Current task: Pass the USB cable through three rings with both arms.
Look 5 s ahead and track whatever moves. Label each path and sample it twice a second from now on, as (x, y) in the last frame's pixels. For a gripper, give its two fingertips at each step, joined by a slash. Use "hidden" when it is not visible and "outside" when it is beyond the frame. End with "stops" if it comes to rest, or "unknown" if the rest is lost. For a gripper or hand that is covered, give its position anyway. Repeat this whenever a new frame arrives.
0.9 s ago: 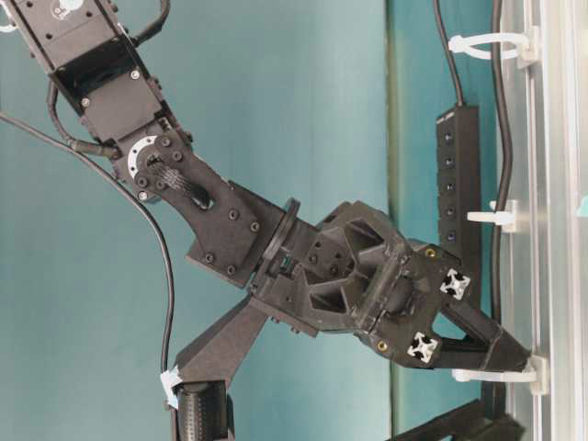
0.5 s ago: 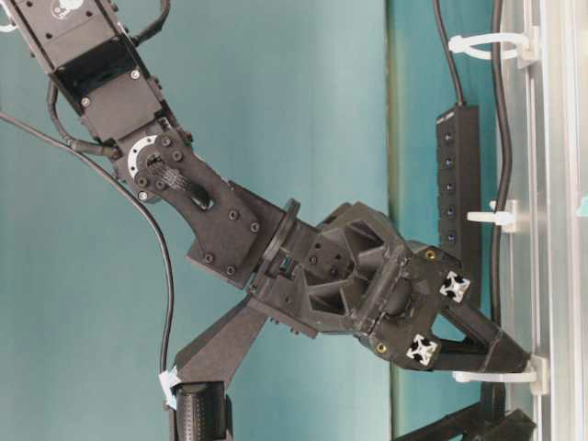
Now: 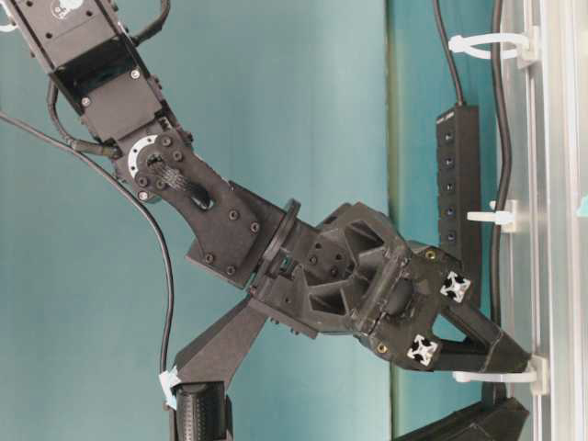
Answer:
black USB cable: (498, 220) (501, 219) (500, 219) (498, 220) (498, 221) (499, 223) (500, 225) (498, 228) (498, 232) stops
left gripper: (527, 365)/(530, 356) (535, 366)/(537, 356) (525, 361)/(531, 351) (516, 357)/(524, 346) (464, 299)/(478, 285) (385, 207)/(406, 189) (317, 121)/(344, 95) (296, 71)/(317, 29) (273, 49)/(283, 5) (261, 43)/(259, 5) (261, 43)/(259, 5)

